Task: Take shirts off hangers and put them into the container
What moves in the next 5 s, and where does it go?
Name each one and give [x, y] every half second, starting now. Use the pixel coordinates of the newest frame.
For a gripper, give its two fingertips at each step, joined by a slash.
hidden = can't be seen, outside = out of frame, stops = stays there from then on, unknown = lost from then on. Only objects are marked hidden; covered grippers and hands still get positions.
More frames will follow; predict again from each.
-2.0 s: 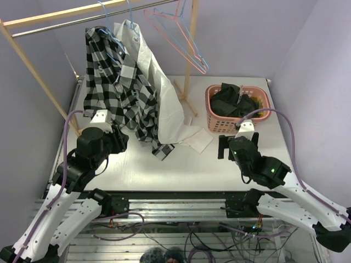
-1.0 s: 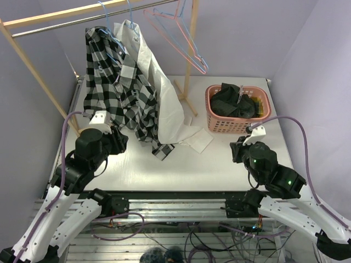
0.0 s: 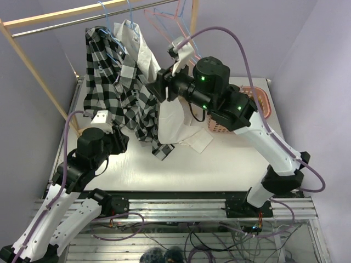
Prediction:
black and white plaid shirt: [122, 93] [122, 93] [122, 94] [125, 95] [128, 88] [136, 86] [154, 112] [164, 147] [171, 153] [171, 157] [168, 161]
blue wire hanger: [114, 45] [114, 45] [113, 46] [116, 46] [121, 39] [129, 40] [146, 71] [153, 126] [163, 133] [159, 139] [153, 143]
robot's left gripper: [120, 137]/[128, 137] [120, 138]/[129, 138] [120, 138]/[129, 138] [119, 138]/[129, 138] [110, 137]/[123, 137] [99, 137]/[114, 136] [95, 137]/[111, 137] [110, 136]/[123, 140] [127, 138]/[137, 144] [132, 142]/[134, 144] [131, 142]/[131, 142]
robot's right gripper: [147, 84]/[157, 76] [135, 86]/[145, 78] [139, 80]/[140, 80] [140, 68]/[141, 68] [143, 61]/[144, 61] [160, 55]/[161, 54] [189, 97]/[190, 97] [192, 136]/[192, 135] [208, 144]/[208, 143] [201, 152]/[201, 151] [193, 153]/[193, 153]

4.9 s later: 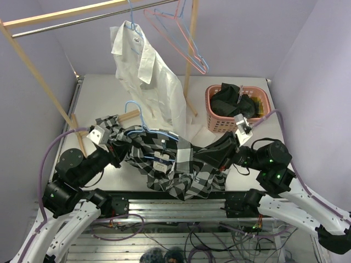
black and white plaid shirt: [168, 160] [170, 165] [171, 169] [171, 169] [171, 169] [171, 170] [171, 164] [171, 153] [171, 154] [171, 157] [169, 159]
blue wire hanger: [152, 142] [157, 151] [158, 164] [157, 163] [158, 162] [158, 160] [161, 149] [165, 131] [162, 131] [157, 137] [153, 140]
robot's left gripper: [132, 142]/[132, 142] [128, 139]/[128, 139] [127, 140]/[127, 140] [128, 140]/[128, 140] [128, 140]/[128, 140] [128, 140]/[128, 140] [126, 140]/[126, 140] [109, 139]/[119, 142] [99, 135]/[118, 142] [120, 125]/[138, 133] [113, 120]/[131, 129]
robot's right gripper: [193, 154]/[193, 153] [214, 113]/[220, 108] [187, 150]/[192, 145] [172, 168]/[176, 162] [163, 168]/[167, 162] [160, 167]/[161, 166] [165, 137]/[166, 137] [176, 123]/[176, 123] [170, 143]/[170, 142] [158, 137]/[158, 136] [153, 139]/[153, 138]

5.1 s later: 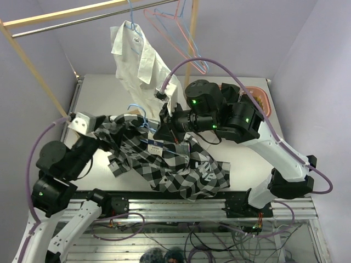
black and white plaid shirt: [168, 159] [170, 160] [171, 162] [172, 163] [171, 165] [172, 166] [172, 166] [172, 166] [171, 168] [172, 167] [168, 164]
blue wire hanger: [153, 138] [157, 137] [162, 136] [161, 137] [157, 139] [157, 141] [162, 140] [161, 142] [158, 146] [158, 142] [157, 140]
robot's left gripper: [105, 115]/[125, 124] [91, 118]/[112, 123] [99, 107]/[122, 111] [93, 105]/[115, 114] [104, 117]/[123, 128] [90, 110]/[114, 112] [125, 93]/[142, 103] [119, 103]/[136, 120] [128, 113]/[143, 128] [122, 112]/[138, 129] [132, 118]/[143, 135]
robot's right gripper: [154, 137]/[154, 136] [165, 136]/[166, 136] [167, 136]/[168, 136] [170, 137]/[170, 136] [165, 138]/[166, 138] [160, 139]/[160, 139] [169, 140]/[169, 140] [167, 139]/[168, 139] [162, 145]/[163, 144] [163, 140]/[163, 139] [161, 139]/[161, 138]

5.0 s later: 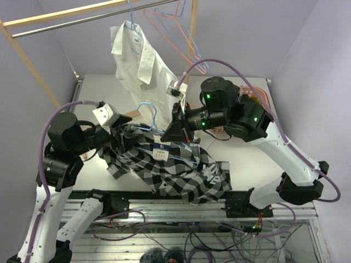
black and white plaid shirt: [167, 163] [169, 158] [168, 153] [165, 149] [166, 148] [165, 157] [161, 169] [161, 170] [161, 170] [161, 171] [159, 169]
blue wire hanger: [157, 140] [160, 133] [158, 127] [155, 123] [159, 127] [163, 133] [162, 140] [164, 145] [165, 147] [165, 152] [177, 139]
robot's left gripper: [133, 119]/[143, 134] [141, 127]/[141, 128] [135, 125]/[135, 125] [131, 129]/[131, 129] [131, 133]/[131, 133] [133, 136]/[133, 136] [138, 142]/[138, 142] [139, 148]/[140, 149] [140, 149]/[140, 150] [140, 153]/[141, 154] [140, 130]/[142, 133]
robot's right gripper: [161, 139]/[161, 138] [165, 129]/[167, 126] [188, 116]/[194, 109] [193, 132]/[200, 127] [214, 121]/[215, 121] [210, 132]/[219, 127] [214, 142]/[220, 134] [212, 147]/[217, 138] [218, 146]/[222, 136] [210, 151]/[213, 144] [211, 149]/[211, 148]

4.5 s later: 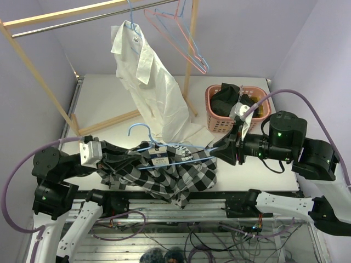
black and white plaid shirt: [161, 171] [159, 169] [156, 167] stops
blue wire hanger: [165, 152] [178, 138] [192, 123] [217, 88] [225, 57] [185, 43] [174, 25] [173, 31] [169, 37] stops
robot's left gripper: [140, 153]/[140, 154] [137, 126]/[142, 133] [116, 128]/[134, 132] [107, 129]/[126, 132] [110, 130]/[128, 132] [113, 131]/[131, 134] [115, 131]/[132, 135] [116, 132]/[134, 136] stops
robot's right gripper: [210, 152]/[212, 146] [211, 148]/[211, 147] [224, 137]/[225, 136] [264, 111]/[264, 110] [262, 93]/[262, 93] [202, 68]/[203, 68] [187, 44]/[188, 44] [187, 59]/[188, 59] [194, 86]/[208, 81] [183, 155]/[193, 149] [162, 178]/[175, 168]

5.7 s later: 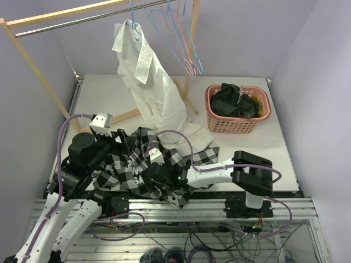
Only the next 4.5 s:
black and white plaid shirt: [155, 168] [174, 165] [198, 154] [245, 104] [262, 84] [244, 86] [230, 113] [215, 139] [202, 158] [202, 152]
robot's right gripper: [147, 183]/[163, 172] [159, 176]/[160, 175] [219, 129]/[221, 129] [263, 76]/[265, 77] [284, 37]/[288, 38] [255, 51]/[259, 51] [213, 124]/[215, 124] [207, 138]/[209, 138] [187, 154]/[188, 153] [187, 131]/[188, 130]

